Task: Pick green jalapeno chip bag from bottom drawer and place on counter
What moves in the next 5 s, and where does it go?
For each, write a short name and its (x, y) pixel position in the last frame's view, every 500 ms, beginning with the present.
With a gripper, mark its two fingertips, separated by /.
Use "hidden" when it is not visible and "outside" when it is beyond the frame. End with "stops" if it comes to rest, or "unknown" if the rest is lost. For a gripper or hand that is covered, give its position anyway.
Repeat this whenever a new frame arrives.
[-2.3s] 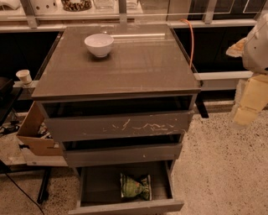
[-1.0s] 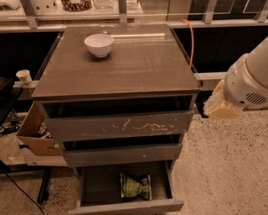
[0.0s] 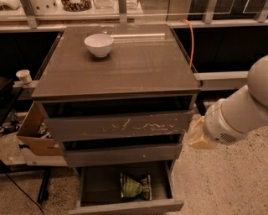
robot gripper: (187, 138)/(188, 144) (173, 151)/(174, 156) (159, 164)/(160, 168) (156, 166)/(157, 170) (154, 168)/(154, 172) (152, 172)/(153, 175) (149, 176)/(149, 179) (142, 182)/(142, 185) (134, 188)/(134, 191) stops

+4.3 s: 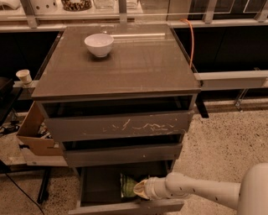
robot gripper: (134, 188)/(134, 191) (134, 187)/(134, 190) (134, 185)/(134, 189) (134, 181)/(133, 190) (138, 170)/(131, 202) (136, 175)/(131, 197) (136, 177)/(132, 195) (137, 177)/(133, 194) (137, 178)/(132, 197) (135, 181)/(131, 194) (136, 183)/(133, 192)

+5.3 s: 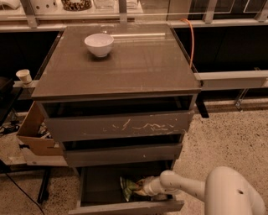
green jalapeno chip bag: (136, 189) (142, 182) (146, 177) (148, 172) (148, 167) (150, 156) (150, 145) (153, 117) (157, 89) (149, 80) (141, 70)
robot gripper: (137, 184)/(134, 191) (143, 177)/(140, 185) (147, 171)/(144, 180) (149, 166)/(147, 175) (149, 161)/(148, 170) (150, 149)/(149, 160) (150, 139)/(150, 149) (154, 109)/(152, 121) (157, 79)/(155, 92) (149, 69)/(147, 82) (141, 60)/(139, 72)

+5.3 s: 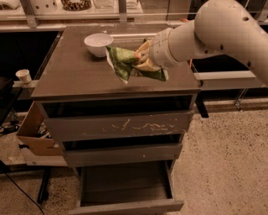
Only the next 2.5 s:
green jalapeno chip bag: (136, 64) (133, 65) (131, 66) stops
robot gripper: (136, 53)/(134, 66) (133, 55)/(131, 67) (130, 57)/(129, 68) (129, 58)/(128, 68) (130, 58)/(128, 68) (128, 57)/(128, 73)

